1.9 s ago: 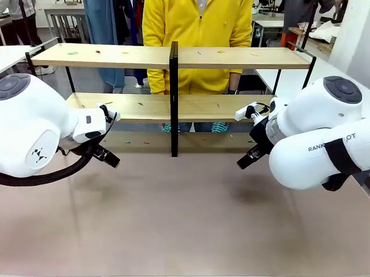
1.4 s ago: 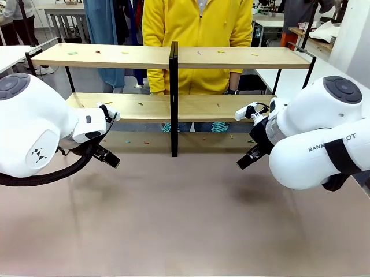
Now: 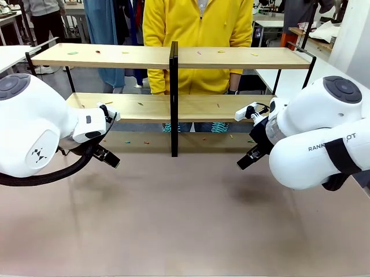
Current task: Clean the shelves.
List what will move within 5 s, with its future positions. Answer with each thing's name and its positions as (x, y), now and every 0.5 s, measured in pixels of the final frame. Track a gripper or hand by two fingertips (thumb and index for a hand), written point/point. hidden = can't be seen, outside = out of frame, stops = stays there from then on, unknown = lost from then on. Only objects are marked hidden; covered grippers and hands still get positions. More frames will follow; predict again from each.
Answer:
turquoise microfiber duster: (219, 120) (219, 120) (218, 120) (210, 111) (185, 69) (201, 5) hidden hidden hidden (234, 11) (235, 17)
hand on the right: (225, 111)/(228, 119) (225, 111)/(228, 119) (225, 110)/(227, 119) (220, 100)/(220, 109) (200, 61)/(196, 68) (194, 0)/(187, 2) (214, 0)/(209, 1) (225, 2)/(222, 0) (221, 6)/(221, 1) (218, 10)/(221, 2) (218, 14)/(221, 5)
robot's left gripper: (123, 166)/(104, 153) (119, 144)/(107, 127) (12, 80)/outside (61, 107)/(25, 95) (75, 101)/(40, 88) (95, 68)/(56, 60) (96, 37)/(55, 32) (100, 42)/(60, 37) (101, 45)/(61, 40) (102, 47)/(63, 42) (104, 49)/(65, 44)
robot's right gripper: (264, 153)/(245, 166) (293, 135)/(273, 140) outside/(350, 79) (347, 61)/(309, 75) (334, 56)/(297, 73) (305, 42)/(268, 58) (304, 45)/(268, 61) (303, 45)/(266, 60) (289, 39)/(253, 55) (283, 29)/(240, 37) (293, 36)/(247, 40)

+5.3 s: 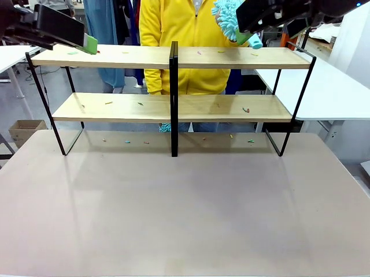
turquoise microfiber duster: (236, 20) (237, 15) (237, 15) (238, 16) (239, 16) (239, 16) (239, 17) (239, 16) (239, 15) stops
robot's left gripper: (104, 50)/(65, 45) (102, 49)/(64, 44) (103, 50)/(65, 45) (104, 52)/(67, 48) (105, 54)/(68, 49) stops
robot's right gripper: (295, 36)/(249, 39) (300, 27)/(252, 27) (302, 15)/(253, 13) (300, 22)/(252, 21) (294, 49)/(248, 49) (296, 50)/(250, 49) (297, 42)/(250, 40) (297, 43)/(250, 40) (297, 43)/(250, 40) (315, 49)/(290, 25) (314, 44)/(295, 13)

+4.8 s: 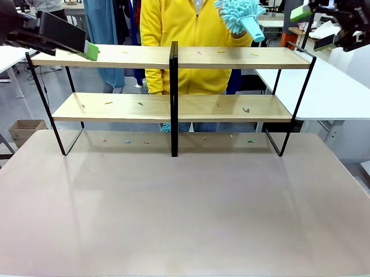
turquoise microfiber duster: (166, 119) (166, 119) (166, 119) (166, 119) (167, 119) (170, 119) (173, 119) (162, 123) (150, 126) (159, 121) (185, 109)
hand on the left: (164, 114)/(162, 125) (164, 114)/(162, 125) (164, 114)/(162, 125) (164, 114)/(162, 125) (164, 114)/(162, 125) (166, 114)/(164, 125) (169, 114)/(166, 125) (164, 121)/(160, 129) (158, 128)/(153, 134) (163, 118)/(159, 125) (178, 101)/(175, 108)
hand on the right: (220, 10)/(225, 2) (222, 9)/(226, 1) (223, 8)/(227, 0) (223, 7)/(228, 0) (225, 11)/(230, 5) (232, 32)/(237, 31) (239, 53)/(243, 58) (231, 85)/(236, 90) (223, 117)/(228, 123) (211, 125)/(213, 132) (201, 113)/(202, 122)
robot's right gripper: (319, 48)/(298, 20) (289, 31)/outside (259, 31)/outside (262, 31)/(255, 3) (255, 22)/(255, 20) (258, 25)/(256, 20) (258, 23)/(257, 19) (316, 24)/(315, 19) outside outside outside

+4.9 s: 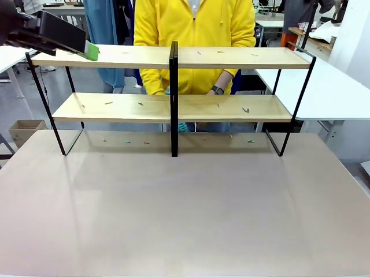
turquoise microfiber duster: hidden hidden hidden hidden (327, 144) (325, 151) (294, 125) (270, 112) (253, 109) (244, 108) (270, 114)
turquoise microfiber duster: (177, 113) (217, 93) (194, 48) (169, 28) (145, 26) (117, 23) (76, 21) (68, 17) (82, 11) (100, 20) (138, 93)
green paper scrap: (73, 53) (73, 53) (73, 53) (73, 53) (73, 53) (73, 53) (73, 53) (76, 79) (82, 122) (86, 156) (86, 156)
red paper scrap: (98, 52) (98, 52) (98, 52) (98, 52) (98, 52) (98, 52) hidden hidden hidden (98, 165) (98, 165)
yellow paper scrap: (125, 53) (125, 53) (125, 53) (125, 53) (125, 53) (125, 53) hidden hidden hidden (92, 169) (92, 169)
hand on the left: (172, 102)/(170, 110) (200, 95)/(195, 101) (180, 47)/(176, 56) (160, 16)/(156, 25) (141, 5)/(134, 12) (108, 3)/(101, 10) outside outside outside outside (150, 110)/(146, 117)
hand on the right: (198, 118)/(198, 128) (215, 89)/(219, 99) (231, 94)/(234, 104) (232, 104)/(234, 113) (226, 111)/(229, 119) (224, 111)/(226, 119) (220, 113)/(221, 122) (220, 114)/(219, 122) (219, 113)/(220, 122) (218, 114)/(219, 122) (216, 116)/(217, 123)
robot's right gripper: outside outside outside outside outside outside (331, 132)/(329, 132) (313, 126)/(310, 126) (286, 120)/(283, 119) (259, 120)/(256, 119) (274, 129)/(270, 128)

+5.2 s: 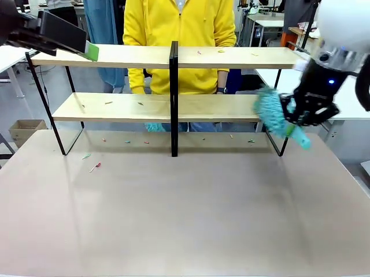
turquoise microfiber duster: (280, 116) (283, 114) (261, 110) (344, 164) (364, 62) hidden hidden hidden hidden hidden hidden
turquoise microfiber duster: (153, 122) hidden hidden (178, 119) (201, 33) (192, 29) (229, 32) (259, 36) (296, 38) (275, 53) (238, 72)
pink paper scrap: (199, 53) (199, 53) (199, 53) (199, 53) (199, 53) (199, 53) hidden hidden (243, 152) stops
yellow paper scrap: (221, 51) (221, 51) (221, 51) (221, 51) (221, 51) (221, 51) hidden hidden (327, 138) (325, 152) (322, 168)
hand on the left: (150, 110)/(146, 117) (151, 125)/(147, 131) (149, 124)/(146, 130) (158, 92)/(154, 100) (184, 33)/(179, 40) (197, 13)/(191, 20) (230, 12)/(225, 19) (263, 14)/(258, 20) (286, 15)/(282, 24) (260, 36)/(256, 45) (222, 63)/(218, 70)
hand on the right: (215, 117)/(216, 124) (217, 125)/(221, 132) (219, 124)/(221, 131) (215, 112)/(216, 119) (220, 106)/(222, 115) (230, 107)/(231, 115) (235, 105)/(237, 114) (240, 105)/(242, 114) stops
robot's right gripper: (298, 136)/(294, 135) (302, 133)/(297, 132) (285, 129)/(281, 128) outside outside outside outside outside outside outside outside

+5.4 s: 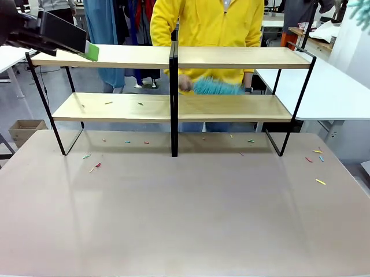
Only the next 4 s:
turquoise microfiber duster: (368, 9) (363, 9) (341, 45) (257, 108) (202, 121) (189, 126) (163, 115) (129, 131) (127, 133)
turquoise microfiber duster: (209, 87) (164, 119) hidden hidden (173, 93) (187, 101) (207, 115) (229, 122) (248, 124)
hand on the left: (193, 84)/(188, 90) (166, 111)/(162, 117) (159, 121)/(156, 127) outside (166, 74)/(165, 81) (188, 81)/(183, 85) (210, 89)/(206, 94) (227, 92)/(223, 97) (242, 92)/(237, 97)
hand on the right: (242, 107)/(244, 116) (232, 113)/(234, 121) (225, 122)/(228, 129) outside outside outside outside (248, 107)/(250, 116) (248, 107)/(250, 116)
robot's right gripper: outside outside outside (318, 112)/(318, 115) (227, 132)/(224, 135) (225, 136)/(221, 138) (191, 129)/(186, 130) (168, 138)/(164, 139) (163, 151)/(159, 152)

